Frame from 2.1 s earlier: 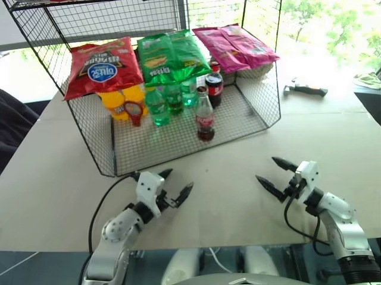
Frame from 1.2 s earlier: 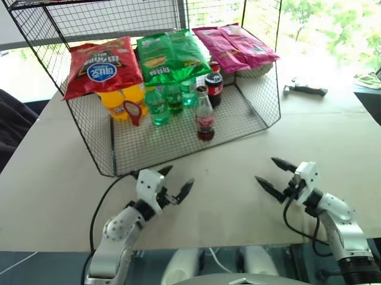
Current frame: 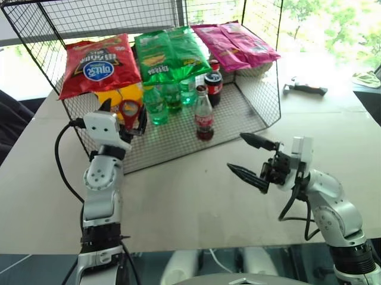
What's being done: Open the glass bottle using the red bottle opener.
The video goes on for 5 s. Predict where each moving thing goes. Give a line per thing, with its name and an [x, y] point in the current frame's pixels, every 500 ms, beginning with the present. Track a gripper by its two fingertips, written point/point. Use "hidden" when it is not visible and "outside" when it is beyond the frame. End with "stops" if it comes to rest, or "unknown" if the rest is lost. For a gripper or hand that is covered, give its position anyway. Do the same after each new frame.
red bottle opener: [129, 113] [130, 110] [132, 109] [161, 114] [196, 120] [220, 126] [225, 136] [226, 137] [253, 124] [280, 109] [281, 101]
left gripper: [110, 98]/[144, 104] [118, 101]/[139, 103] [127, 105]/[133, 103] [158, 108]/[164, 107] [195, 114]/[200, 114] [220, 119]/[224, 120] [226, 129]/[230, 130] [226, 131]/[230, 133] [207, 120]/[221, 132] [189, 108]/[212, 129] [191, 100]/[214, 116]
right gripper: [227, 163]/[240, 134] [227, 162]/[240, 133] [226, 160]/[240, 131] [218, 162]/[231, 136] [208, 163]/[219, 141] [202, 167]/[210, 150] [215, 166]/[217, 156] [217, 164]/[217, 160] [242, 145]/[244, 142] [266, 124]/[270, 121] [266, 116]/[269, 113]

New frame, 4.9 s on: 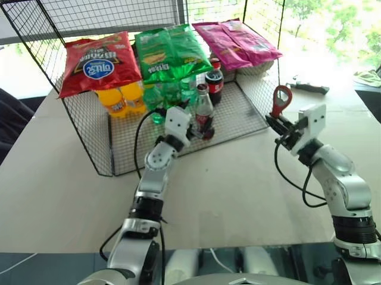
red bottle opener: [280, 101] [282, 100] [288, 96] [292, 93] [291, 94] [290, 95] [289, 96] [261, 103] [229, 121] stops
glass cola bottle: [205, 116] [205, 116] [211, 127] [215, 141] [218, 143] stops
red bottle cap: [202, 88] [202, 88] [209, 101] [216, 116] [220, 119] [220, 119] [220, 119] [220, 122] [221, 121] stops
left gripper: [189, 99]/[213, 116] [197, 102]/[220, 117] [206, 115]/[226, 131] [212, 127]/[233, 143] [214, 122]/[236, 141] [216, 116]/[240, 138] [217, 119]/[238, 134] [217, 121]/[233, 131] stops
right gripper: [266, 116]/[269, 113] [266, 115]/[270, 112] [272, 111]/[276, 108] [275, 108]/[279, 105] [274, 109]/[278, 106] [273, 109]/[277, 107] [273, 110]/[276, 108] [250, 115]/[254, 112] [229, 122]/[232, 118] [235, 120]/[237, 115] [238, 117]/[239, 112]

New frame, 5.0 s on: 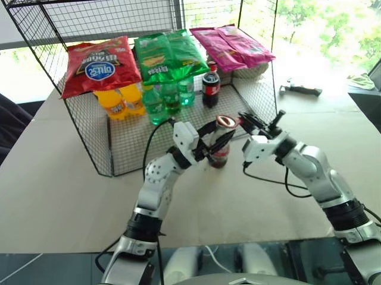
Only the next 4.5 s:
red bottle opener: [230, 121] [230, 119] [235, 113] [239, 106] [248, 107] [266, 115] [266, 135] [265, 145] [265, 154] [265, 157]
red bottle cap: [224, 121] [225, 119] hidden hidden hidden hidden hidden hidden [131, 235] [131, 235]
left gripper: [220, 120]/[236, 129] [221, 119]/[236, 129] [220, 121]/[238, 133] [219, 123]/[240, 137] [216, 125]/[241, 146] [214, 132]/[233, 154] [204, 132]/[220, 158] [183, 138]/[201, 159] [161, 143]/[183, 161] [148, 153]/[170, 167]
right gripper: [238, 117]/[239, 112] [238, 113]/[239, 107] [239, 110]/[242, 105] [240, 108]/[244, 104] [246, 113]/[250, 109] [258, 128]/[262, 125] [257, 150]/[260, 148] [264, 163]/[272, 154] [270, 175]/[284, 161] [279, 181]/[294, 163]

